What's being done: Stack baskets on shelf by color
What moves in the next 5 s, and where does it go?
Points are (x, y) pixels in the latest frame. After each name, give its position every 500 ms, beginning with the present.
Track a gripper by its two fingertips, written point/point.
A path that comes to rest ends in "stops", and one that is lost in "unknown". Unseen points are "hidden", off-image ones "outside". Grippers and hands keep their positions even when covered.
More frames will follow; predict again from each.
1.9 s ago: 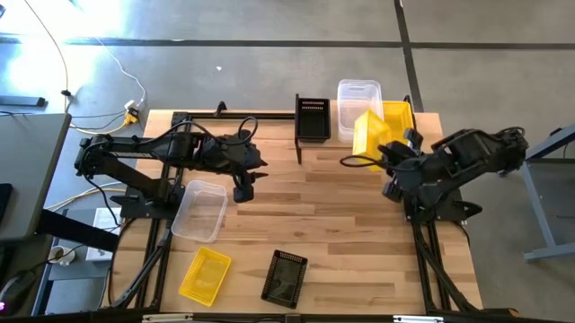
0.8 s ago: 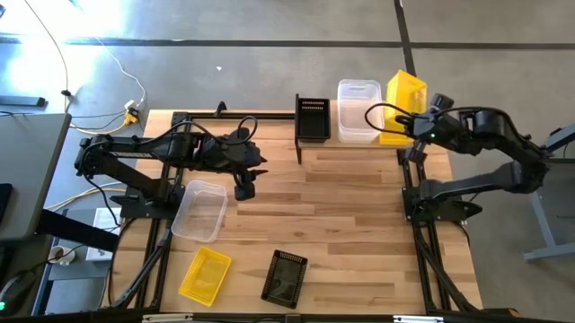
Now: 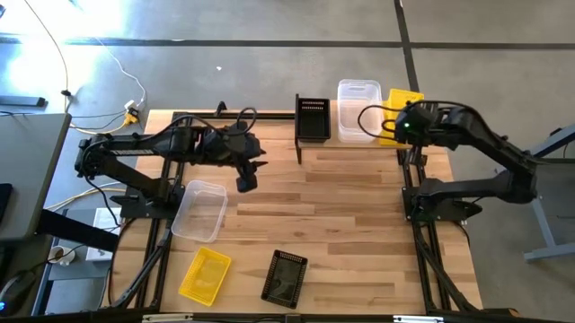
yellow plastic basket: (404, 110) (397, 115) (395, 116) (396, 116) (397, 117) stops
robot's left gripper: (265, 154)/(267, 162) (264, 147)/(266, 155) (264, 147)/(266, 155) (264, 147)/(266, 155) (265, 142)/(267, 150) (264, 137)/(266, 145) (264, 137)/(266, 145) (264, 137)/(266, 145) (264, 136)/(266, 145) (264, 136)/(266, 144) (250, 155)/(251, 163)
robot's right gripper: (410, 133)/(410, 133) (406, 133)/(406, 133) (401, 134)/(401, 134) (402, 133)/(402, 133) (406, 132)/(406, 131) (407, 132)/(407, 132) (407, 134)/(408, 128) (407, 128)/(408, 121) (402, 134)/(405, 127) (399, 136)/(403, 130) (378, 155)/(382, 150)

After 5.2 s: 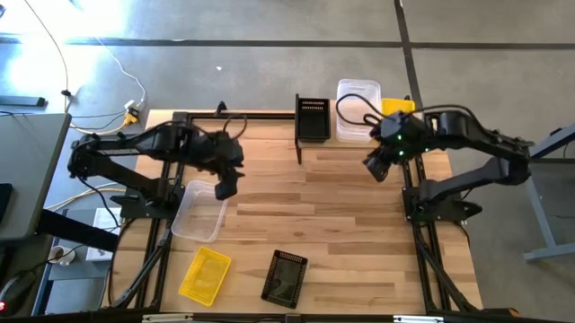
black plastic basket: (285, 279) (285, 279) (285, 279) (285, 279) (285, 279) (285, 279) (285, 279) (285, 279) (289, 282) (284, 266) (278, 241)
robot's left gripper: (243, 167)/(244, 175) (239, 190)/(240, 199) (235, 200)/(238, 207) (233, 211)/(237, 217) (234, 215)/(238, 221) (234, 216)/(237, 223) (235, 215)/(237, 222) (235, 214)/(237, 222) (235, 215)/(236, 223) (228, 211)/(229, 223) (234, 222)/(232, 236)
robot's right gripper: (364, 163)/(367, 158) (328, 200)/(331, 195) (314, 231)/(319, 227) (307, 246)/(312, 242) (310, 261)/(315, 258) (307, 267)/(312, 265) (302, 271)/(308, 271) (299, 269)/(306, 269) (302, 269)/(303, 269) (299, 254)/(299, 254) (292, 224)/(292, 224)

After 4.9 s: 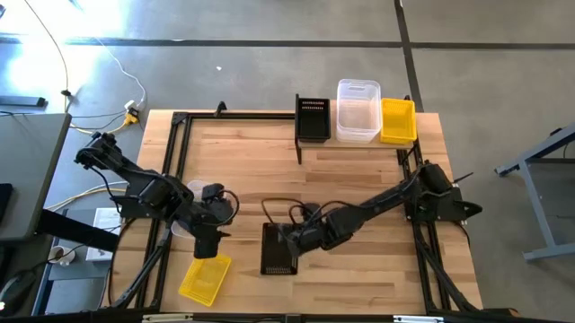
black plastic basket: (279, 249) (273, 213) (268, 202) (263, 191) (260, 188) (257, 185) (263, 179) (275, 166) (300, 130) (307, 109) (311, 109)
robot's left gripper: (231, 220)/(230, 234) (240, 220)/(236, 234) (249, 210)/(247, 223) (254, 210)/(250, 223) (253, 203)/(251, 215) (252, 208)/(252, 209) (253, 208)/(252, 208) (271, 191)/(271, 191) (298, 154)/(298, 154) (306, 133)/(306, 133) (309, 130)/(309, 130)
robot's right gripper: (293, 232)/(293, 232) (287, 194)/(287, 194) (284, 178)/(284, 178) (277, 174)/(277, 174) (271, 171)/(271, 171) (274, 173)/(274, 173) (280, 171)/(286, 169) (308, 157)/(314, 154) (326, 139)/(332, 136) (330, 131)/(336, 128) (331, 125)/(338, 122)

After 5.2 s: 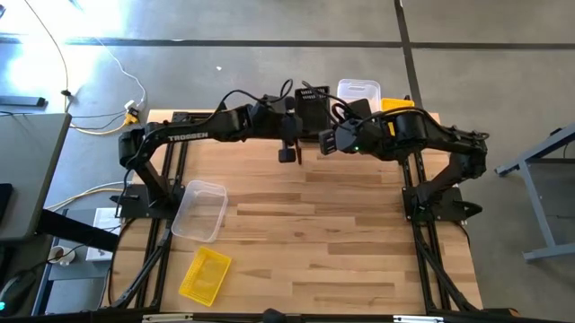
robot's left gripper: (308, 131)/(308, 131) (308, 134)/(308, 134) (308, 133)/(308, 133) (309, 130)/(309, 134) (307, 119)/(307, 129) (282, 110)/(283, 120) (237, 126)/(241, 134) (211, 152)/(217, 157) (193, 172)/(200, 177) (186, 181)/(193, 185) (186, 186)/(193, 188)
robot's right gripper: (331, 124)/(338, 122) (331, 124)/(338, 122) (331, 124)/(338, 122) (331, 124)/(338, 122) (330, 125)/(337, 123) (328, 132)/(335, 129) (327, 137)/(333, 133) (326, 139)/(332, 135) stops

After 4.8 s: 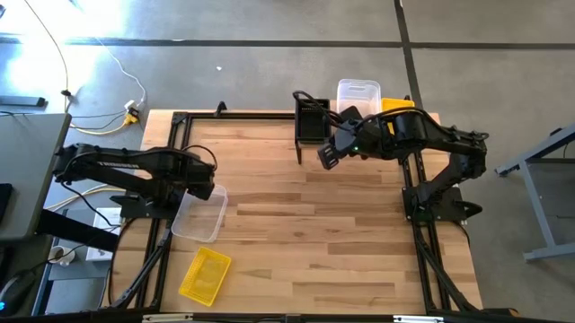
clear plastic container: (199, 211) (199, 211) (199, 211) (204, 213) (209, 216) (223, 211) (250, 196) (271, 188) (277, 190) (277, 194) (277, 196)
robot's left gripper: (186, 184)/(193, 187) (186, 187)/(193, 189) (182, 189)/(190, 191) (186, 194)/(193, 197) (193, 200)/(197, 202) (210, 196)/(210, 196) (238, 177)/(238, 177) (256, 170)/(256, 170) (262, 175)/(262, 175) (260, 182)/(260, 182) (260, 182)/(260, 182)
robot's right gripper: (326, 140)/(332, 136) (325, 146)/(331, 141) (325, 155)/(328, 148) (326, 158)/(329, 151) (327, 158)/(330, 151) (327, 158)/(329, 151) (319, 170)/(320, 163) (309, 194)/(308, 186) (299, 207)/(294, 192) (291, 229)/(285, 216) (284, 236)/(279, 224)

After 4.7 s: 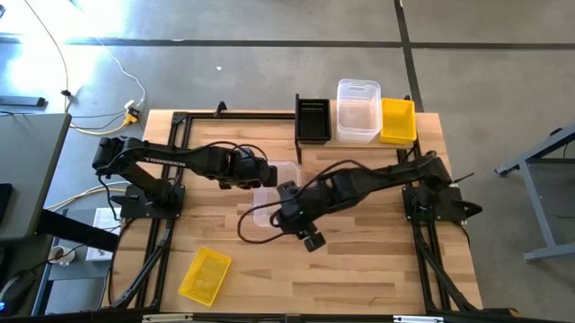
clear plastic container: (277, 195) (277, 196) (282, 196) (286, 192) (292, 196) (299, 193) (313, 173) (330, 136) (346, 112) (363, 91) (367, 92)
robot's left gripper: (260, 181)/(260, 181) (260, 183)/(260, 183) (266, 184)/(266, 184) (269, 184)/(269, 184) (266, 184)/(272, 185) (267, 177)/(273, 179) (273, 161)/(278, 163) (272, 156)/(277, 160) (271, 150)/(275, 156) (270, 142)/(274, 147) (267, 134)/(272, 138)
robot's right gripper: (287, 232)/(281, 220) (284, 234)/(279, 222) (290, 232)/(285, 221) (297, 225)/(297, 224) (302, 227)/(302, 227) (312, 226)/(312, 226) (321, 208)/(321, 208) (331, 179)/(331, 179) (360, 131)/(360, 131) (366, 113)/(366, 113) (367, 128)/(367, 128)

